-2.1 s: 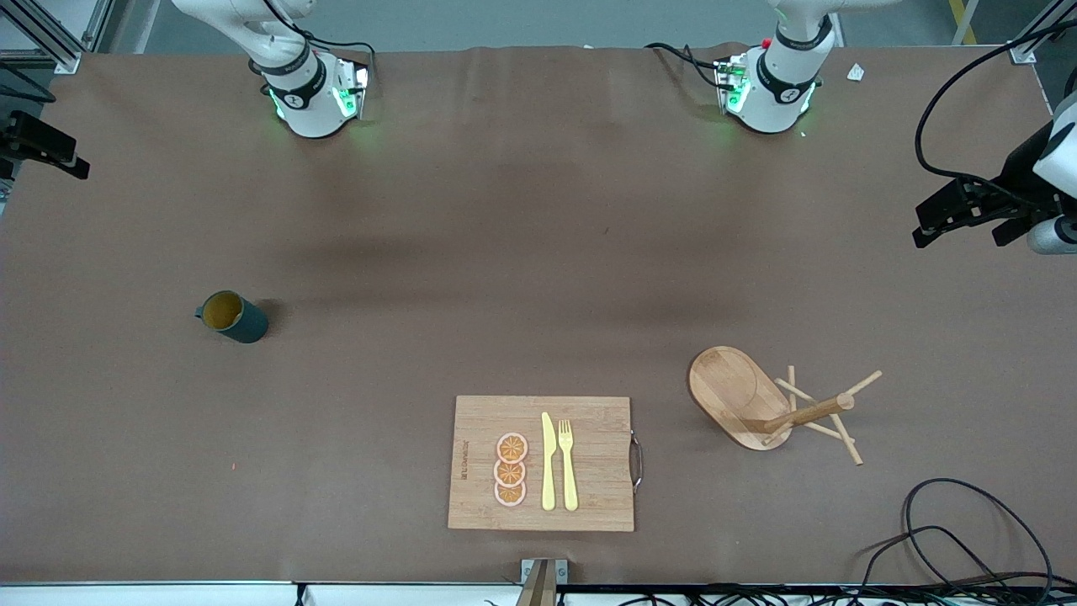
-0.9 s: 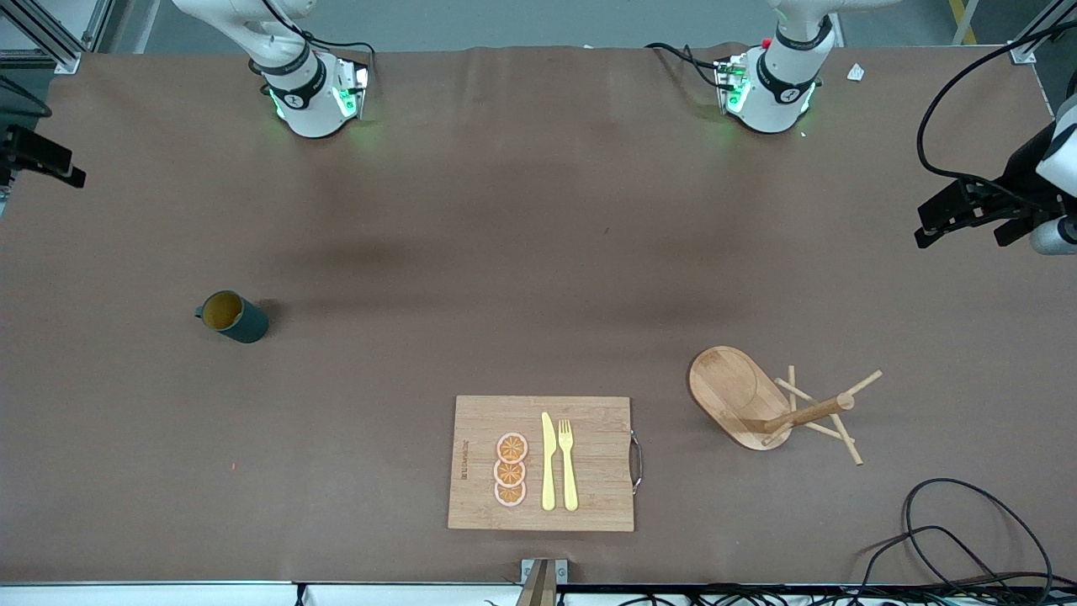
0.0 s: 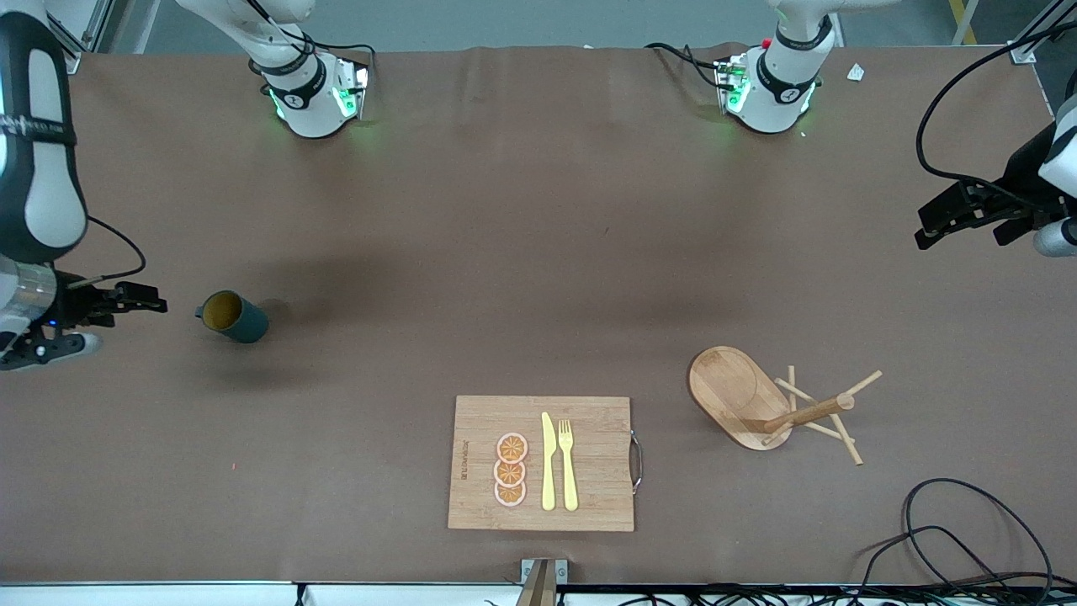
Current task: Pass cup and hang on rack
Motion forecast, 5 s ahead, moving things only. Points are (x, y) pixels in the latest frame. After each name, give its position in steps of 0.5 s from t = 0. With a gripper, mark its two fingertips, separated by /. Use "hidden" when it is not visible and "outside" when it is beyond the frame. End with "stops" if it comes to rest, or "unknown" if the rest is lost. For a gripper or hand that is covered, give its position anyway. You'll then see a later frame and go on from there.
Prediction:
dark teal mug: (234, 316) (234, 316) (234, 316) (244, 317) (295, 313) (388, 301) (469, 291) (529, 284) (552, 284) stops
robot's left gripper: (921, 244)/(994, 239) (923, 248)/(992, 235) (920, 257)/(979, 233) (916, 264)/(966, 229) (911, 265)/(956, 227) (915, 268)/(973, 245) (929, 270)/(999, 260) (921, 271)/(991, 264) (875, 264)/(942, 257) (815, 250)/(877, 231) (760, 232)/(822, 210)
robot's right gripper: (114, 321)/(163, 307) (170, 341)/(212, 321) (208, 341)/(229, 325) (214, 334)/(216, 333) (266, 329)/(268, 328) (375, 311)/(377, 310) (461, 287)/(463, 286) (513, 289)/(515, 289) (534, 289)/(536, 289) (527, 293)/(537, 290) (509, 291)/(550, 278)

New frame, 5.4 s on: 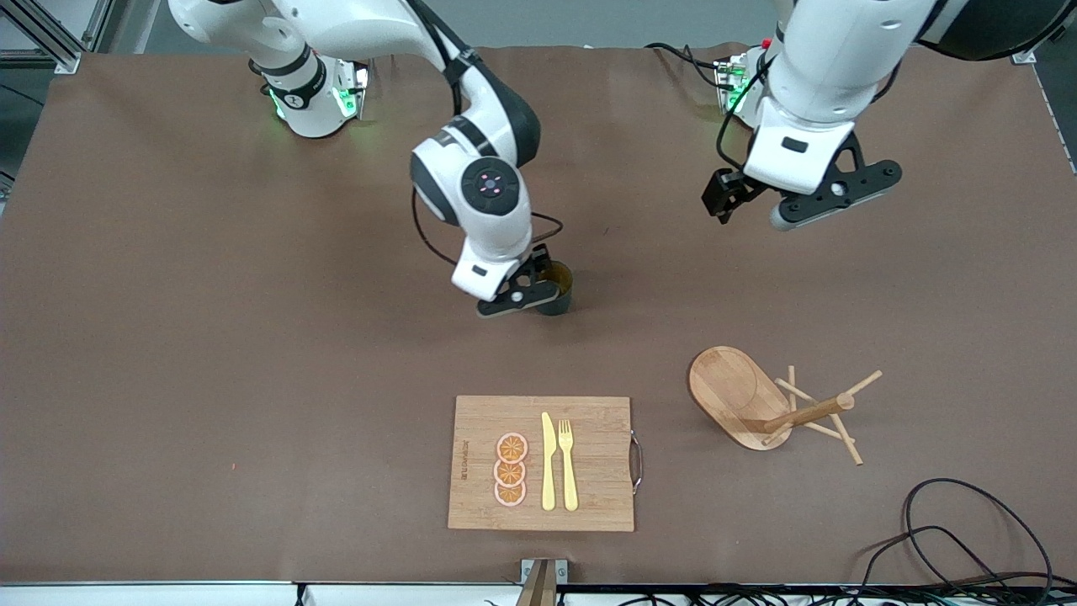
robot's left gripper: (721, 218)/(783, 194) (700, 223)/(761, 200) (639, 218)/(696, 188) (558, 230)/(605, 199) (515, 252)/(558, 226) (521, 280)/(559, 252) (511, 284)/(549, 258) (515, 285)/(550, 259) (520, 291)/(552, 267) (523, 290)/(544, 275) (527, 289)/(535, 284)
robot's right gripper: (482, 290)/(529, 276) (345, 314)/(400, 309) (198, 318)/(255, 320) (106, 296)/(163, 305) (68, 291)/(130, 297) (56, 290)/(118, 297) (52, 277)/(114, 283) (38, 256)/(102, 264) (42, 217)/(105, 225) (36, 200)/(99, 208) (30, 197)/(94, 206)

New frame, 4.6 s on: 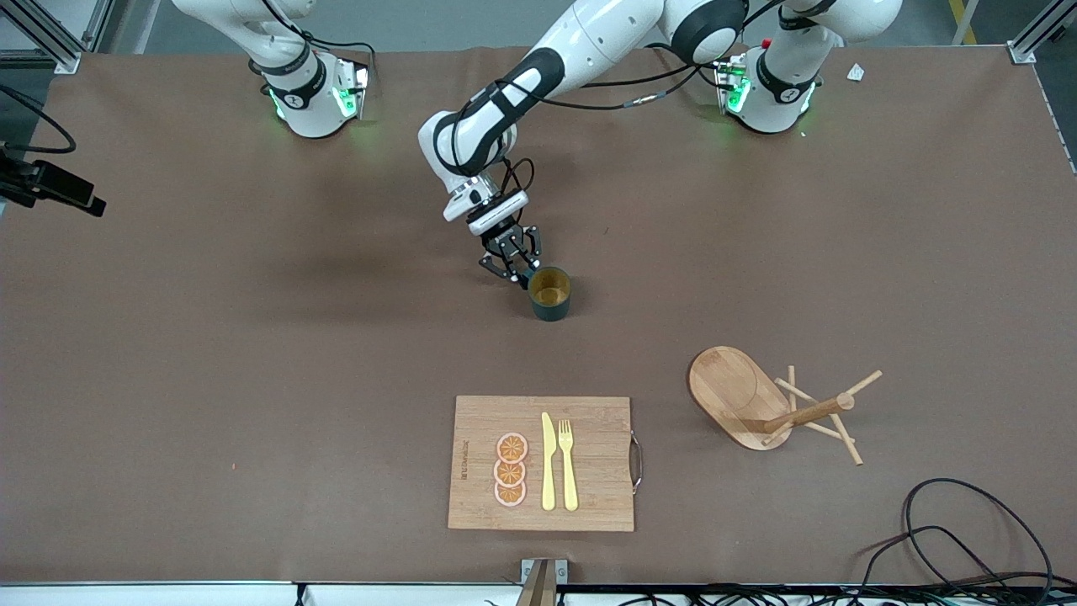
dark teal mug: (549, 293) (558, 296) (567, 300) (576, 303) (615, 324) (655, 346) (704, 364) (729, 364) (755, 369) (779, 378) (781, 387)
robot's left gripper: (525, 289)/(540, 279) (529, 291)/(537, 286) (531, 294)/(538, 287) (541, 292)/(548, 284) (573, 309)/(579, 299) (626, 341)/(630, 329) (712, 366)/(713, 352) (732, 363)/(733, 350) (774, 368)/(775, 356) (802, 381)/(802, 370) (801, 390)/(802, 363)
robot's right gripper: (36, 201)/(100, 209) (26, 193)/(91, 201) (32, 184)/(96, 193) (39, 183)/(104, 190) stops

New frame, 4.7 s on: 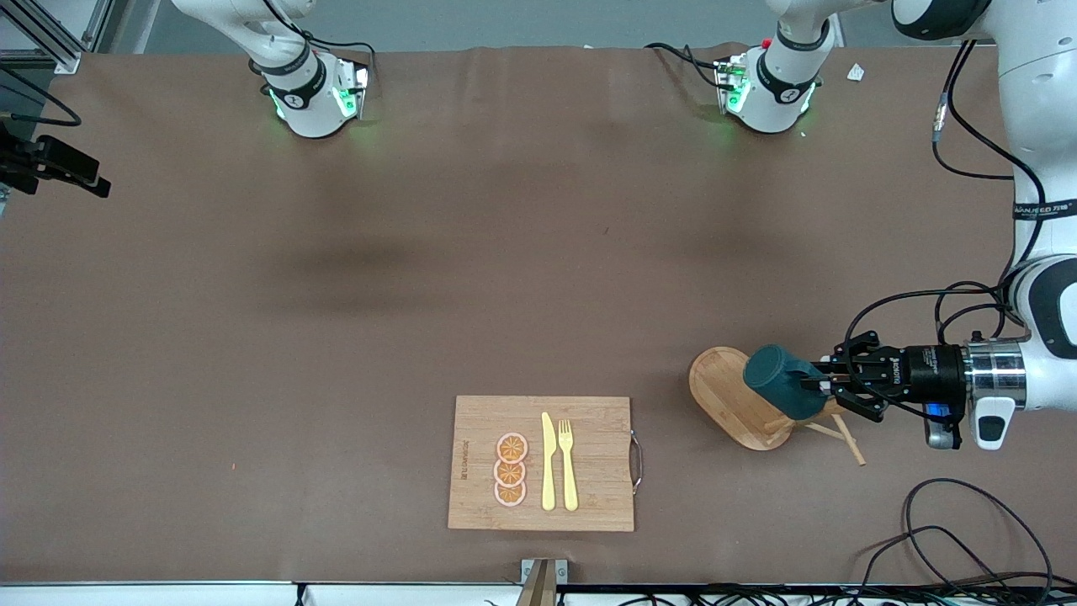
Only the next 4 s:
robot's left gripper: (802, 382)/(802, 371) (801, 394)/(801, 359) (815, 380)/(821, 335) (835, 338)/(866, 298) (880, 296)/(940, 279) (874, 279)/(943, 273) (863, 269)/(934, 265) (868, 247)/(940, 247) (879, 237)/(949, 237)

